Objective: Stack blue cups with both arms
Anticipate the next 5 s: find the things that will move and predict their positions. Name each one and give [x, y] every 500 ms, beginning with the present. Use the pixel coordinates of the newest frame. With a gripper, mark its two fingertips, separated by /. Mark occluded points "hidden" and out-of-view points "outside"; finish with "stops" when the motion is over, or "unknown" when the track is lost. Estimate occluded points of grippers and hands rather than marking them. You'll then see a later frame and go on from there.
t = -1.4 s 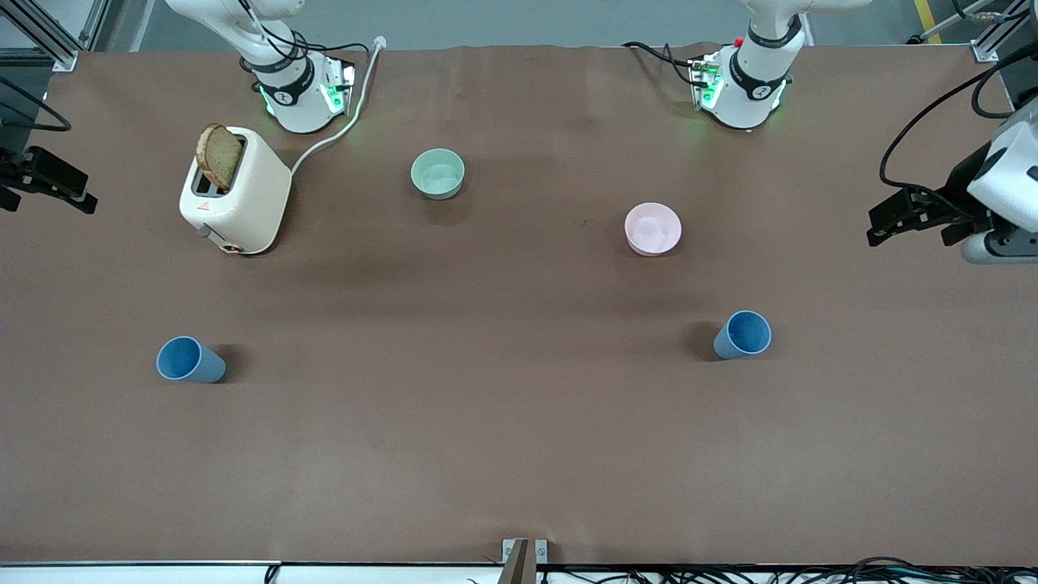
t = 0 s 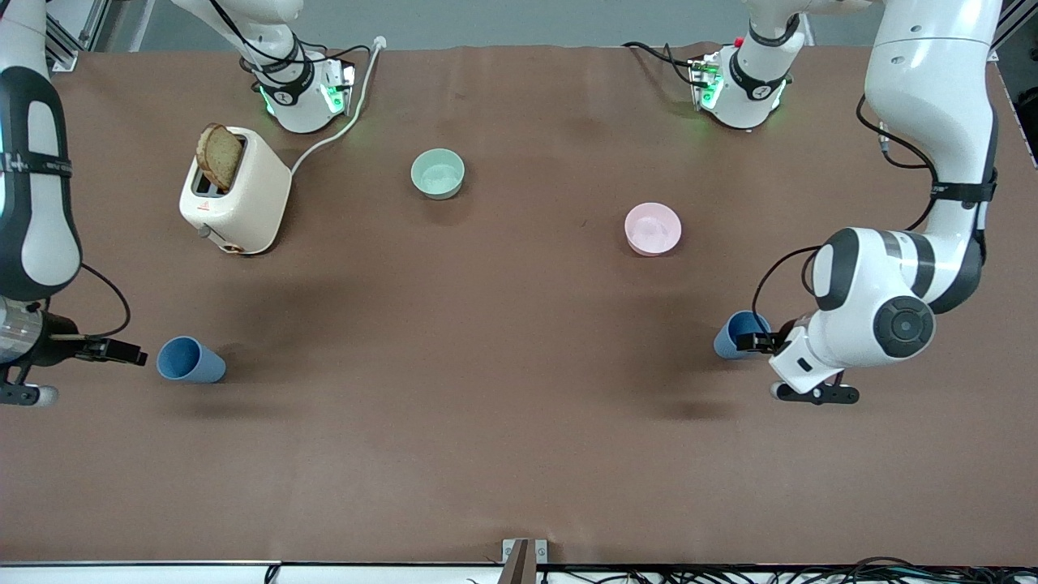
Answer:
blue cup: [190, 360] [190, 363] [190, 365] [175, 363] [141, 310] [118, 241] [115, 215] [121, 215] [127, 214] [152, 216] [254, 230]
blue cup: [741, 336] [741, 336] [741, 336] [742, 337] [720, 340] [634, 330] [561, 316] [527, 311] [498, 307] stops
robot's left gripper: [746, 348]/[793, 350] [740, 336]/[787, 338] [746, 334]/[787, 336] [759, 335]/[770, 336] [755, 342]/[757, 342] [660, 325]/[663, 326] [564, 315]/[566, 316] [516, 299]/[518, 301] [512, 301]/[525, 311] [591, 290]/[642, 317] [787, 325]/[850, 331]
robot's right gripper: [93, 355]/[139, 359] [137, 354]/[169, 360] [157, 359]/[167, 361] [155, 360]/[157, 360] [101, 316]/[104, 316] [72, 220]/[75, 220] [93, 208]/[96, 208] [86, 207]/[89, 207] [89, 203]/[92, 203] [95, 200]/[98, 201] [219, 232]/[222, 231]

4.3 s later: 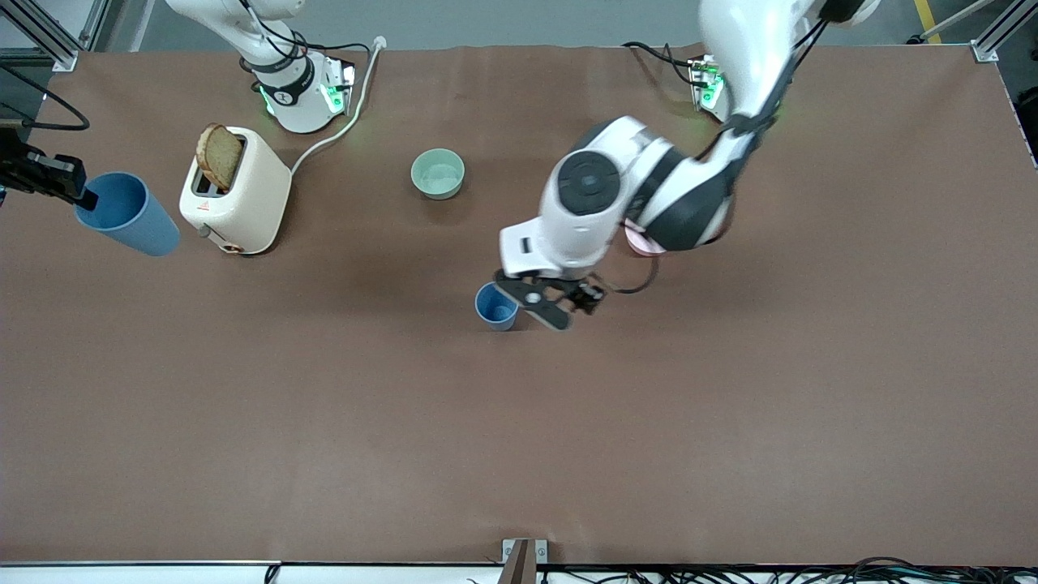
blue cup: [128, 214] [200, 220] [381, 257] [464, 271] [498, 289] [496, 302] stops
robot's left gripper: [538, 281]/[573, 306] [733, 318]/[794, 330] [871, 321]/[937, 319] [929, 281]/[1000, 274] [907, 264]/[976, 259] [897, 257]/[965, 253] [891, 256]/[959, 252] [884, 249]/[952, 248] stops
robot's right gripper: [90, 203]/[93, 203] [163, 210]/[166, 210] [351, 248]/[353, 248] [455, 261]/[458, 261] [476, 271]/[478, 272] [466, 273]/[489, 280] [372, 293]/[419, 308] [195, 255]/[248, 268] [82, 175]/[145, 184] outside/[56, 180] [18, 195]/[87, 198]

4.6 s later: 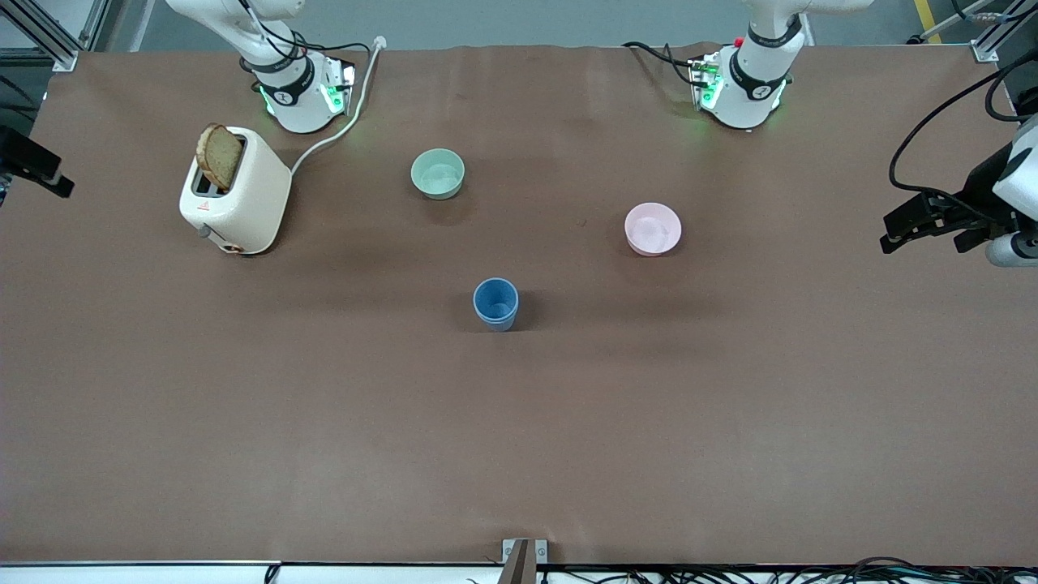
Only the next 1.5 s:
robot's right gripper: outside/[67, 190] [19, 195]/[88, 196] [12, 195]/[82, 195] [7, 197]/[78, 197]

